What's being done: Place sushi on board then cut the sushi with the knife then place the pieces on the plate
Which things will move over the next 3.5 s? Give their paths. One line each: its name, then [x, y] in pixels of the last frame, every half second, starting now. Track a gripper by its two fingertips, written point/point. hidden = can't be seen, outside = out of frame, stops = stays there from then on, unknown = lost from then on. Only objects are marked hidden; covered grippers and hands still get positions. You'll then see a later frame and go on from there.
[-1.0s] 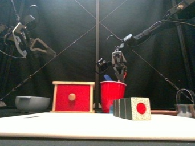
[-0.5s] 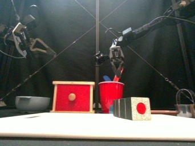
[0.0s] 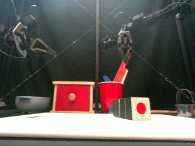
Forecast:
red plastic knife: [120, 73] [121, 55] [124, 44] [127, 50] [122, 60] [119, 65] [119, 66] [119, 67]
robot's left gripper: [55, 54]/[55, 53] [58, 46]/[58, 46] [58, 32]/[58, 32] [65, 33]/[65, 31] [77, 47]/[75, 36] [89, 63]/[88, 53] [99, 75]/[100, 68] [102, 79]/[103, 73]
robot's right gripper: [124, 62]/[124, 63] [128, 43]/[128, 44] [137, 32]/[136, 33] [146, 41]/[145, 42] [143, 47]/[142, 48] [138, 52]/[137, 54] [139, 55]/[138, 56] [139, 55]/[138, 56]

